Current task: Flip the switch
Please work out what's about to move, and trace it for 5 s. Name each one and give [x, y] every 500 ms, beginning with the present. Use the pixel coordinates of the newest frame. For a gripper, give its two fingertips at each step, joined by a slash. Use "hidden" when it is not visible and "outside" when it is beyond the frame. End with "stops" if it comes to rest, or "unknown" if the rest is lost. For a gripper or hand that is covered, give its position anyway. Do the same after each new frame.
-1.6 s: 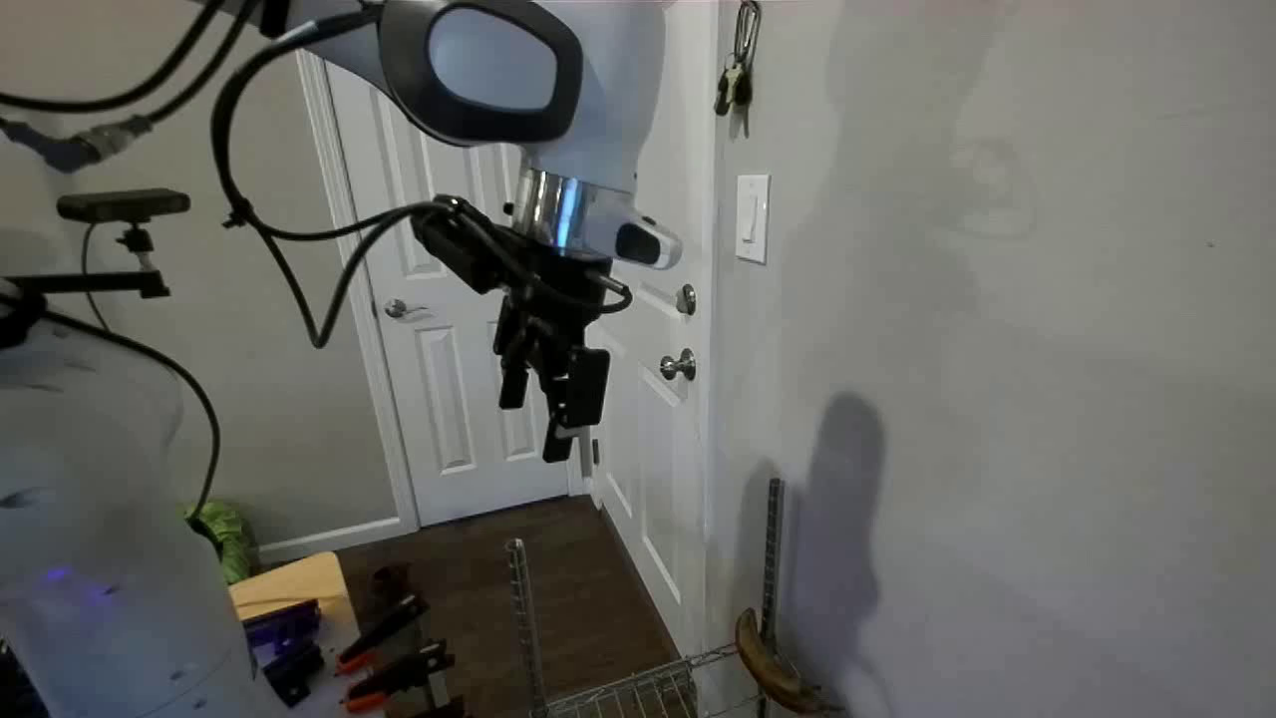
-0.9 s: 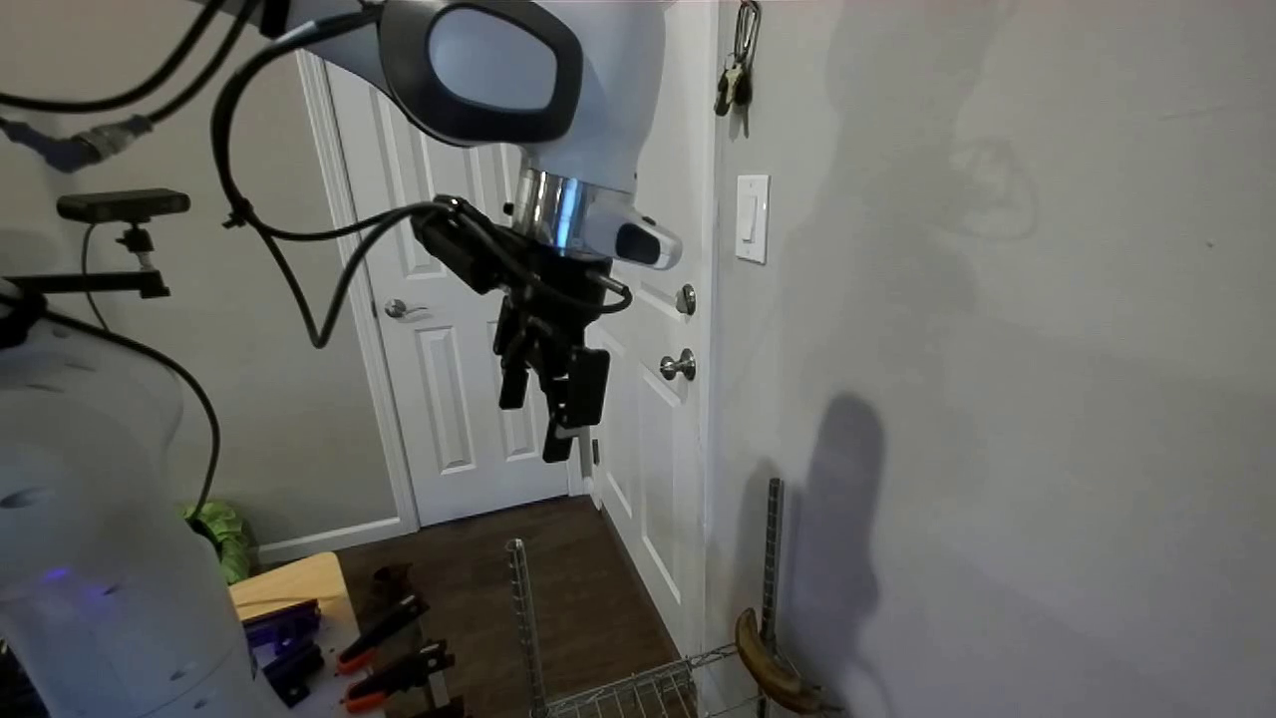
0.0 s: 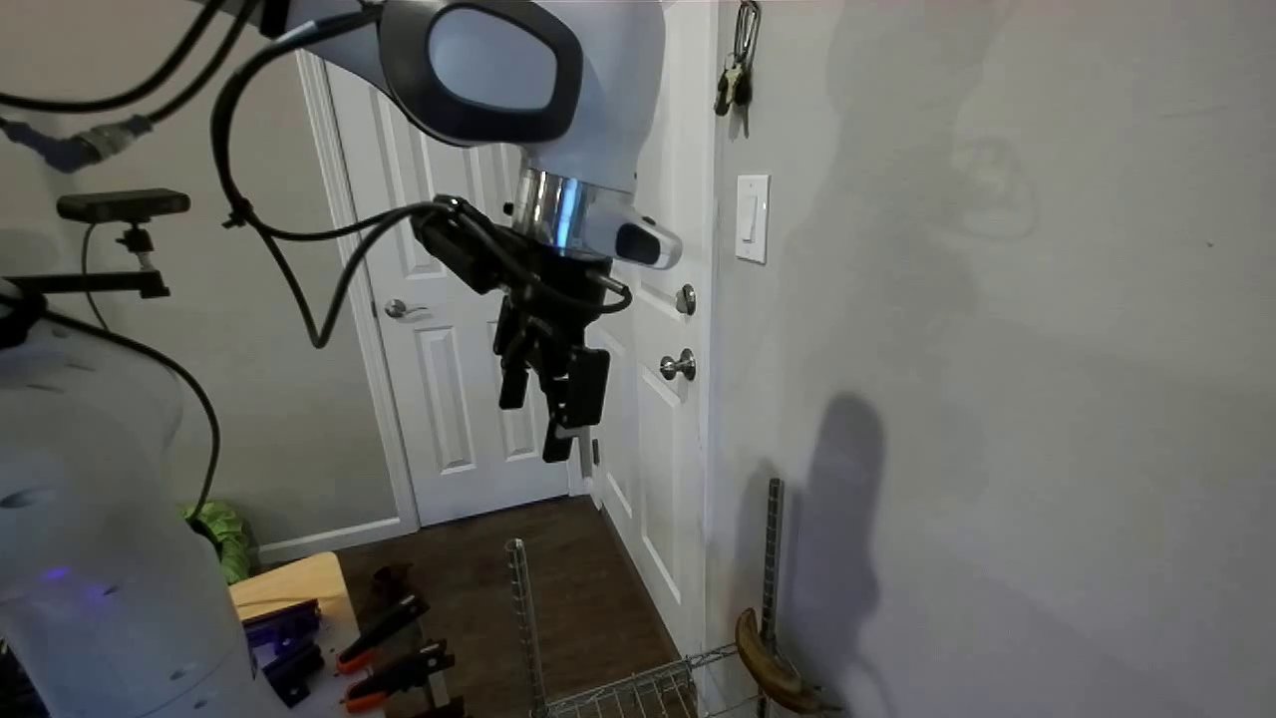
gripper: [552, 459]/[513, 412] [599, 458]/[554, 429] [592, 464]/[544, 452] [615, 450]/[566, 446] [644, 414]/[594, 414] [644, 383]/[593, 394] [644, 330]/[597, 353] [654, 302]/[609, 329] [655, 303]/[610, 330] [651, 283]/[608, 312] [670, 252]/[632, 283]

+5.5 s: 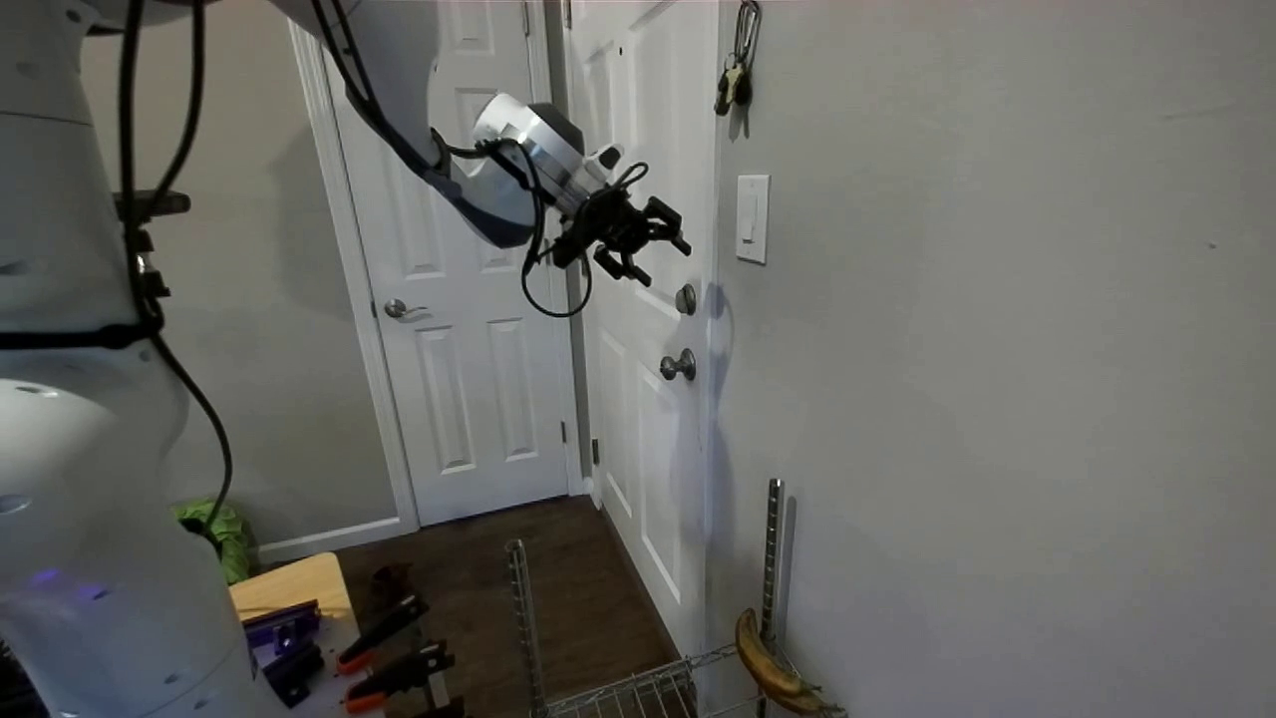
gripper: [689, 253]/[653, 281] [695, 246]/[662, 276] [696, 246]/[663, 276] [696, 246]/[663, 276] [710, 243]/[676, 275] [729, 232]/[692, 266] [735, 241]/[696, 274] [744, 239]/[704, 273] [740, 242]/[700, 275] [703, 271]/[663, 301] [695, 273]/[655, 302]

